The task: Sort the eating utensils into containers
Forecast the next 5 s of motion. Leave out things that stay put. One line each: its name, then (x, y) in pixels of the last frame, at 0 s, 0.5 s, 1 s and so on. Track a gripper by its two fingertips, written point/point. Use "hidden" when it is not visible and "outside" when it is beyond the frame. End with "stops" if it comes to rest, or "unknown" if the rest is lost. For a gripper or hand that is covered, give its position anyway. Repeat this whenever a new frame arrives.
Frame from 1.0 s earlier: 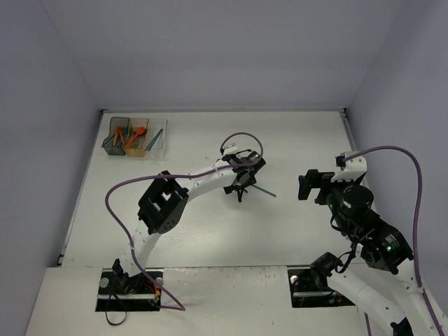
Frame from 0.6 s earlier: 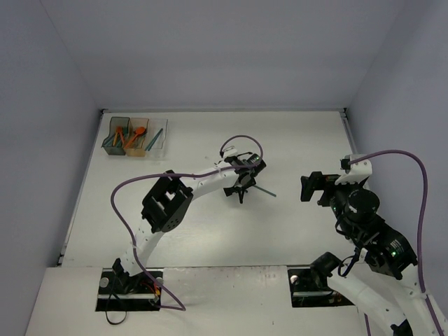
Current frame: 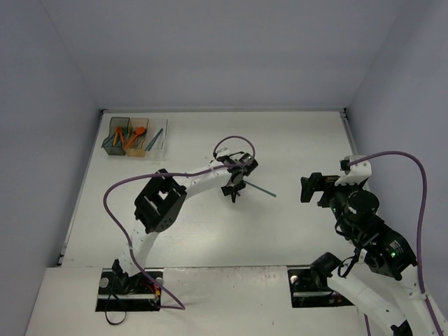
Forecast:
robot's left gripper: (229, 191)/(234, 189) (217, 195)/(220, 194) (208, 201)/(214, 200) (208, 203)/(214, 202) (214, 202)/(214, 202) (174, 162)/(174, 162) (146, 150)/(146, 150) (145, 149)/(150, 150) (147, 148)/(158, 148) (129, 171)/(146, 169) (128, 187)/(145, 185)
robot's right gripper: (303, 178)/(332, 176) (303, 178)/(332, 176) (302, 178)/(332, 177) (302, 178)/(332, 177) (302, 178)/(331, 177) (296, 178)/(325, 176) (292, 177)/(321, 175) (290, 177)/(319, 175) (268, 175)/(293, 170) (259, 187)/(282, 182) (251, 192)/(270, 188)

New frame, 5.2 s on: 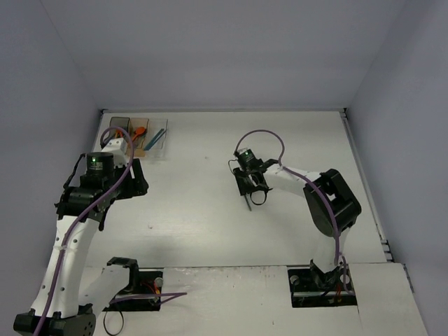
teal chopstick: (244, 191) (217, 188) (199, 166) (198, 162) (203, 164) (204, 163) (198, 162) (172, 154) (155, 139) stops
robot's left gripper: (130, 188)/(146, 186) (138, 195)/(153, 192) (171, 194)/(186, 195) (186, 186)/(201, 186) (189, 186)/(203, 185) (205, 183)/(209, 182) (206, 186)/(206, 186) (167, 167)/(167, 167) (148, 148)/(149, 148) (148, 148)/(149, 149) (145, 146)/(151, 147)
robot's right gripper: (242, 193)/(248, 191) (218, 199)/(218, 199) (197, 168)/(197, 168) (198, 169)/(198, 169) (203, 166)/(203, 166) (204, 166)/(204, 166) (199, 166)/(213, 167) (245, 147)/(269, 151) (265, 154)/(292, 154) (269, 156)/(296, 155) (270, 156)/(298, 155)

